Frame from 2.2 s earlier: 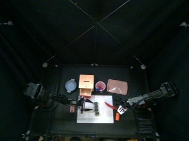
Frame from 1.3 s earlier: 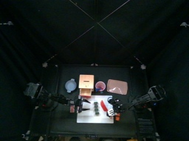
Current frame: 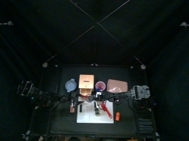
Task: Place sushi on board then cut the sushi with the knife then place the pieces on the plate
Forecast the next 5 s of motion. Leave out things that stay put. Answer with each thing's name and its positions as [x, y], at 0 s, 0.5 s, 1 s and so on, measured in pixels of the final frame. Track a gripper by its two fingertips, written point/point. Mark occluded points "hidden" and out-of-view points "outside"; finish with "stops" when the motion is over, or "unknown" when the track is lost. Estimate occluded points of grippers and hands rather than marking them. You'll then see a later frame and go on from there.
dark green sushi piece: [96, 104] [101, 100] [112, 90] [110, 85] stops
dark green sushi piece: [96, 107] [96, 107] [96, 107] [96, 107] [96, 107] [96, 107] [96, 107] [96, 107] [98, 105] [104, 99] [117, 88]
right gripper: [96, 105]/[96, 101] [101, 102]/[101, 98] [111, 91]/[113, 89] [109, 87]/[111, 84] [109, 90]/[111, 85] [104, 99]/[106, 93] [97, 109]/[97, 103] [96, 109]/[96, 105] [98, 106]/[98, 103] [104, 100]/[105, 97] [116, 89]/[118, 86]

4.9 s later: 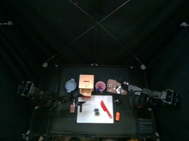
dark green sushi piece: [118, 88] [116, 86] [114, 86] stops
dark green sushi piece: [96, 110] [96, 110] [96, 110] [96, 110] [96, 110] [96, 110] [96, 110] [98, 108] [108, 99] [121, 88] [120, 87]
right gripper: [117, 89]/[118, 87] [115, 87]/[117, 84] [113, 88]/[115, 85] [110, 94]/[112, 89] [103, 109]/[103, 103] [97, 111]/[97, 106] [97, 112]/[97, 108] [98, 110]/[98, 106] [108, 101]/[109, 98] [120, 90]/[122, 87] [118, 88]/[121, 84]

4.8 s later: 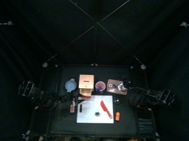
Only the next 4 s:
dark green sushi piece: [97, 114] [97, 114] [97, 114] [97, 114] [99, 112] [109, 101] [123, 89] [123, 88] [123, 87]
right gripper: [119, 88]/[121, 85] [118, 87]/[121, 83] [106, 106]/[108, 101] [99, 116]/[99, 110] [99, 114]/[99, 110] [109, 103]/[110, 99] [123, 91]/[124, 88] [122, 90]/[124, 86] [122, 89]/[124, 85]

